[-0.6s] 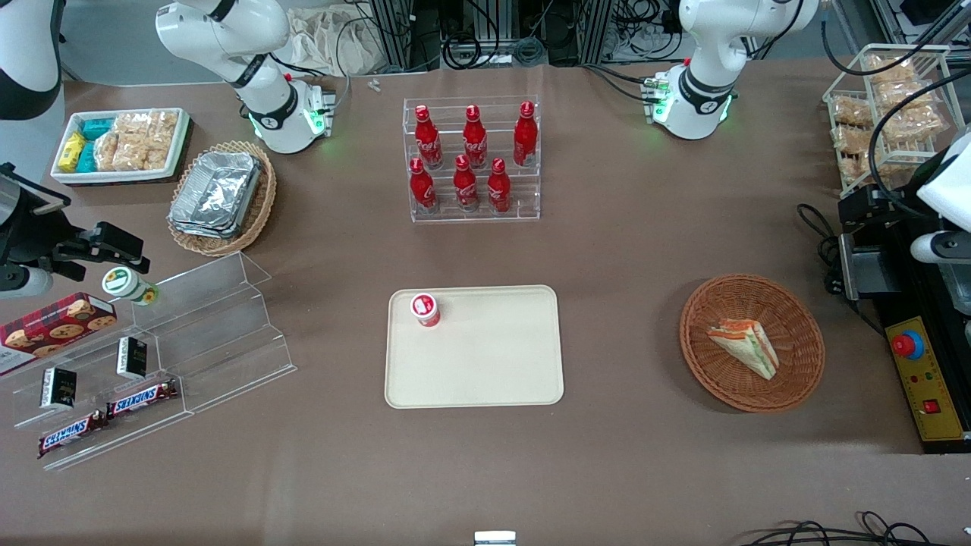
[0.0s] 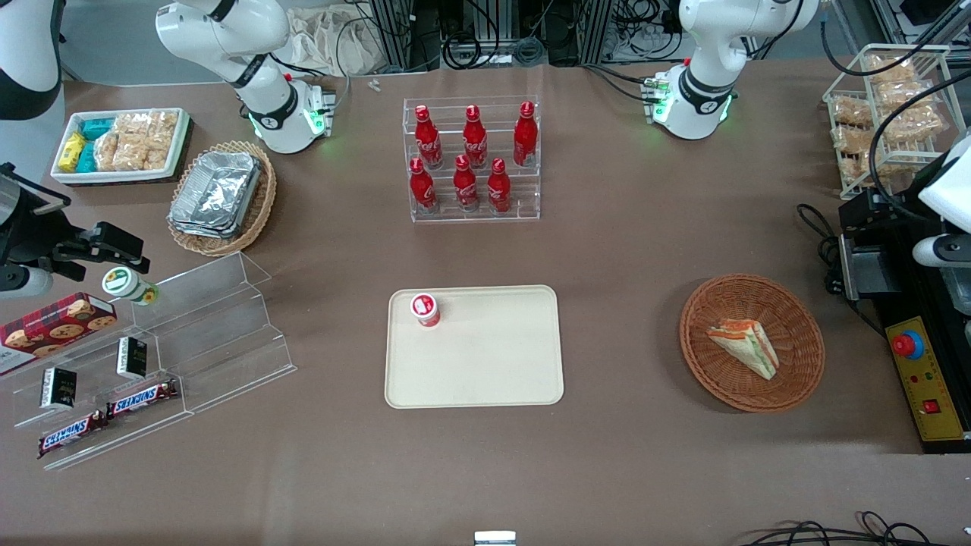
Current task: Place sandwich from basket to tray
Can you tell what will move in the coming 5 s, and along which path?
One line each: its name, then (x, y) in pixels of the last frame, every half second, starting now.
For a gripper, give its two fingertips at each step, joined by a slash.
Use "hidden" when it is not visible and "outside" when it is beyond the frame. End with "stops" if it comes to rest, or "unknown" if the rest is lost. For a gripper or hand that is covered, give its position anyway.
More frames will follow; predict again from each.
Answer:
wrapped triangular sandwich: (747, 346) (747, 346) (747, 346) (747, 346) (747, 346) (747, 346) (749, 342) (752, 316) (745, 263) (655, 270) (583, 311)
gripper: (843, 234)/(916, 235) (809, 259)/(872, 261) (794, 287)/(849, 284) (779, 317)/(824, 298) (761, 355)/(789, 326) (749, 363)/(773, 333) (747, 356)/(760, 339) (774, 325)/(783, 315) (755, 268)/(763, 262) (645, 259)/(655, 257) (549, 302)/(557, 302)

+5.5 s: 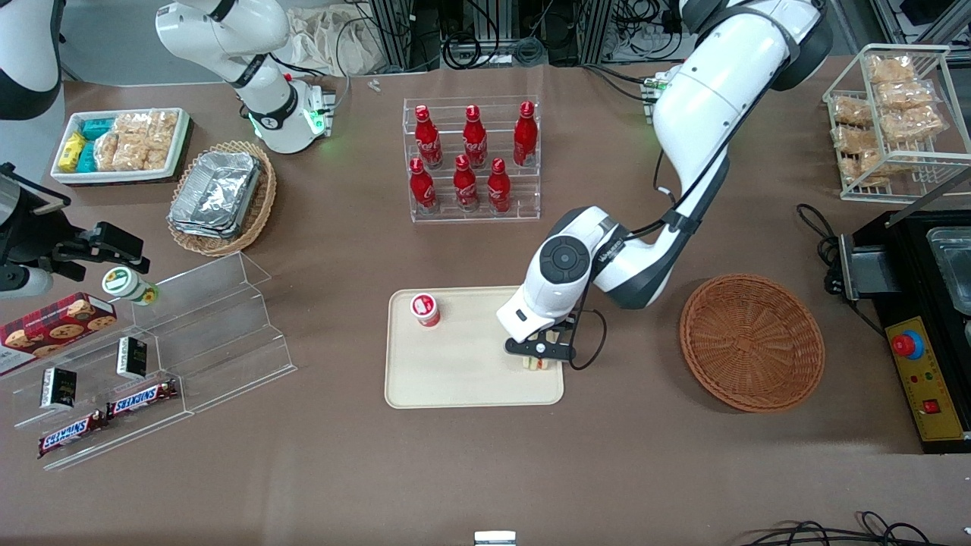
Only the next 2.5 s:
gripper: (530, 331)/(538, 332) (525, 334)/(542, 336) (539, 306)/(585, 309) (665, 263)/(723, 264) (751, 246)/(814, 238) (817, 243)/(884, 235)

